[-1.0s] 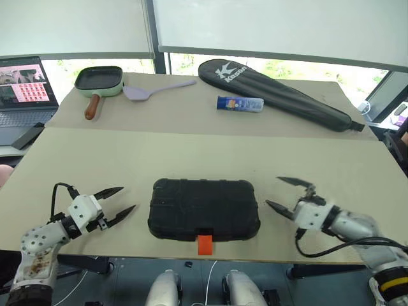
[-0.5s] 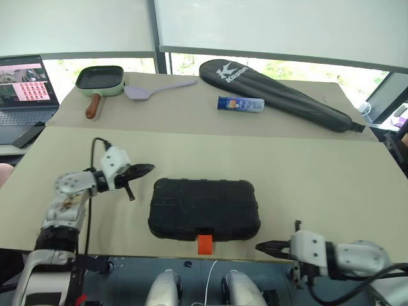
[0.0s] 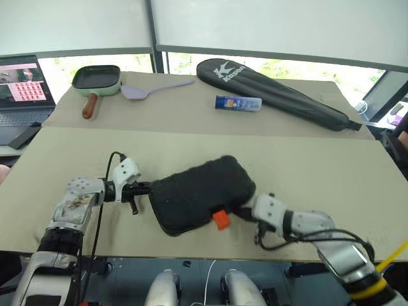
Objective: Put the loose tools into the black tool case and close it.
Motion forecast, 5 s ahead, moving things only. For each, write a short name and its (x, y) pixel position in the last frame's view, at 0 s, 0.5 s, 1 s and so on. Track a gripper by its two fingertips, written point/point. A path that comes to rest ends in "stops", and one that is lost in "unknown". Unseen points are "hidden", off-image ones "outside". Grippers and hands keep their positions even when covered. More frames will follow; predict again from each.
black tool case with orange latch: (202, 196) (197, 185) (197, 185) (197, 185) (197, 185) (197, 185) (194, 185) stops
left gripper: (155, 185)/(155, 187) (152, 176)/(152, 178) (181, 165)/(181, 167) (189, 165)/(190, 167) (192, 167)/(192, 169) stops
right gripper: (232, 209)/(232, 211) (237, 182)/(237, 184) (237, 193)/(237, 195) (240, 196)/(240, 198) (237, 189)/(237, 191) (233, 193)/(233, 194) (221, 189)/(221, 191) (237, 188)/(229, 202) (237, 185)/(226, 206) (233, 190)/(225, 203) (230, 190)/(224, 201)

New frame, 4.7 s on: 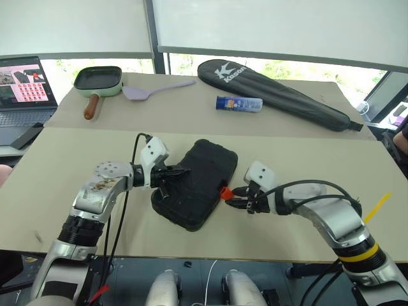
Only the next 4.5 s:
right gripper: (231, 191)/(225, 202) (229, 189)/(223, 200) (228, 188)/(221, 198) (226, 186)/(220, 197) (225, 189)/(220, 197) (223, 197)/(222, 199) (219, 195)/(219, 197) (220, 195)/(220, 197) (218, 194)/(217, 195) (221, 194)/(221, 196)

